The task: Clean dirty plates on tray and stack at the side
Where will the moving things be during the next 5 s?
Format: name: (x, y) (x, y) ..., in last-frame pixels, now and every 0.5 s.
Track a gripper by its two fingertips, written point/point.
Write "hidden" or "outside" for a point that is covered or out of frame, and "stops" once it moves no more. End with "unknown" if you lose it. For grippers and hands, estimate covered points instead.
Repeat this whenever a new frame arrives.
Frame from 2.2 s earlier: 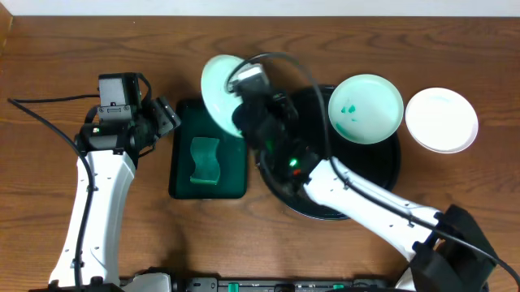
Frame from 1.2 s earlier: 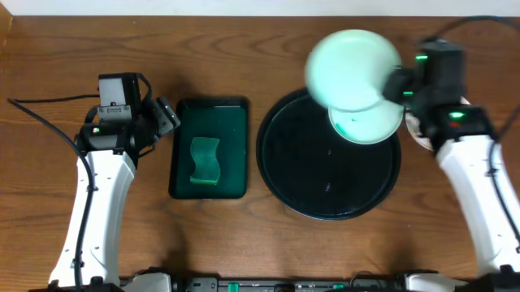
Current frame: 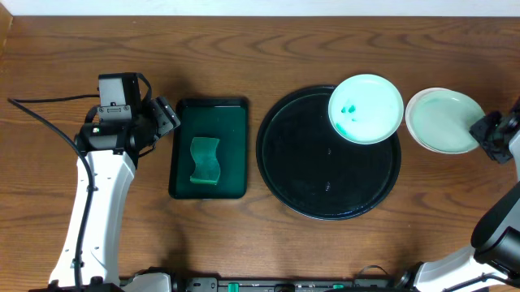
robot's right gripper: (479, 131)/(491, 145) (439, 113)/(454, 124) (316, 125)/(334, 123) (266, 177)/(278, 168) (265, 178)/(274, 173) (263, 179)/(271, 175) (264, 178)/(264, 177) (258, 182)/(266, 177) (262, 179)/(267, 176) (262, 176)/(264, 175) (260, 180)/(261, 179)

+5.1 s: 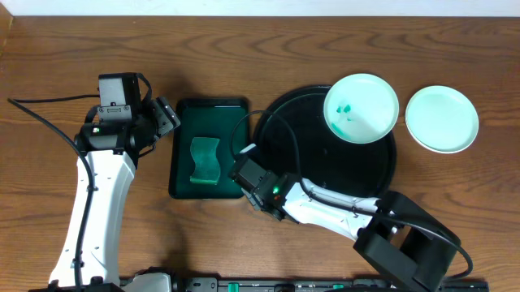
stained mint green plate: (361, 108) (357, 107) (357, 107) (357, 107) (357, 107) (357, 107) (355, 109) (340, 122) (322, 139) (314, 145) (314, 145)
robot's right gripper: (258, 181)/(260, 180) (253, 190)/(264, 183) (340, 120)/(354, 119) (399, 97)/(412, 99) (390, 103)/(403, 103) (387, 102)/(394, 102) (390, 106)/(390, 106) (372, 127)/(372, 127) (345, 145)/(350, 146) (343, 136)/(351, 136) (346, 139)/(346, 139)

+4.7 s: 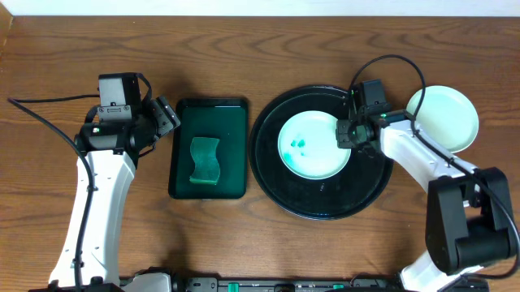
green sponge: (205, 161) (205, 161) (205, 161) (205, 161) (205, 161) (205, 161) (205, 161) (205, 161) (204, 163) (200, 154) (196, 152)
robot's left gripper: (142, 132)/(169, 113) (142, 132)/(169, 113) (178, 156)/(205, 139) (193, 160)/(220, 146) (200, 172)/(213, 167) (195, 150)/(213, 144) (193, 156)/(211, 151) (196, 161)/(213, 158) (200, 162)/(211, 160) (202, 157)/(204, 156) (195, 141)/(197, 141)

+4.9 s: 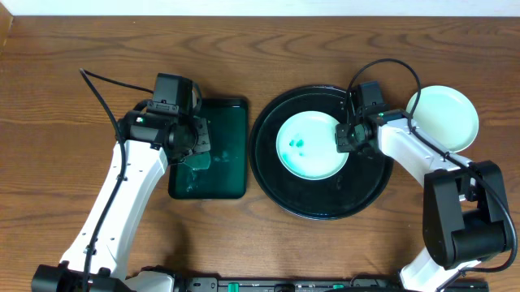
stained mint green plate: (313, 145) (310, 152) (309, 152) (308, 152) (308, 152) (308, 152) (308, 152) (308, 152) (308, 152) (306, 152) (299, 153)
green sponge: (196, 152) (196, 152) (197, 139) (207, 130) (209, 130) (208, 131) (209, 136) (210, 136) (211, 134) (218, 128) (244, 127)
robot's left gripper: (195, 142)/(197, 142) (194, 143)/(196, 142) (194, 125)/(196, 125) (207, 122)/(210, 121) (209, 121)/(211, 121) (208, 122)/(210, 122) (209, 130)/(211, 130) (209, 130)/(211, 130) (211, 125)/(213, 125) (216, 120)/(218, 120) (245, 118)/(248, 118)
robot's right gripper: (346, 141)/(346, 141) (343, 151)/(345, 151) (344, 151)/(344, 151) (344, 151)/(344, 151) (344, 151)/(344, 151) (342, 152)/(345, 152) (337, 151)/(350, 151) (343, 150)/(345, 150) (339, 145)/(346, 145) (341, 147)/(341, 147) (330, 150)/(333, 150)

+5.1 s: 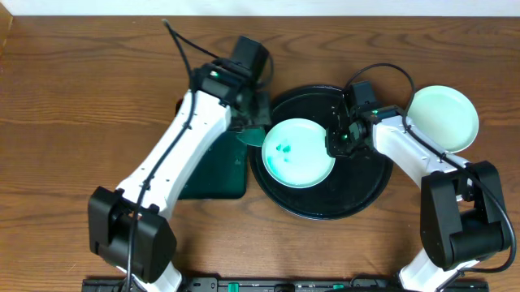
green sponge: (252, 128) (268, 139) (279, 147) (282, 150) (284, 153) (299, 152) (286, 148) (286, 150) (300, 154) (293, 141) (284, 147)
robot's left gripper: (254, 119)/(256, 119) (278, 136)/(280, 136) (277, 141)/(279, 141) (278, 147)/(280, 147) (290, 150)/(291, 150) (306, 152)/(308, 152) (287, 135)/(289, 135) (284, 148)/(286, 148) (308, 151)/(309, 150) (296, 132)/(298, 132) (280, 144)/(282, 144)

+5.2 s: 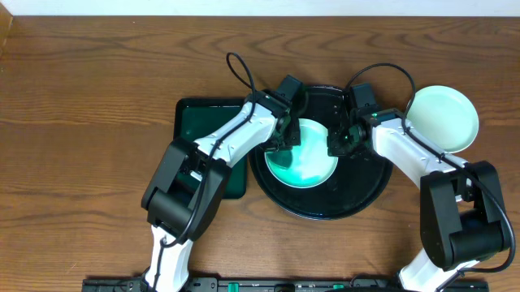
green sponge: (281, 151) (296, 151) (282, 147) (286, 154) (302, 154) (287, 151) (287, 156) (286, 151) (213, 145) (199, 161) (203, 161)
robot's left gripper: (283, 146)/(285, 146) (305, 147)/(307, 147) (282, 139)/(284, 139) (284, 150)/(286, 149) (312, 152)/(314, 151) (285, 144)/(287, 144) (294, 152)/(296, 151) (292, 136)/(294, 135) (203, 137)/(205, 136) (199, 156)/(201, 156) (191, 149)/(210, 145)
robot's right gripper: (335, 148)/(335, 148) (334, 148)/(334, 148) (334, 148)/(334, 148) (334, 148)/(334, 148) (335, 148)/(335, 148) (335, 148)/(335, 148) (335, 148)/(335, 148) (335, 148)/(335, 148) (335, 148)/(335, 148) (335, 148)/(335, 148) (324, 148)/(337, 148)

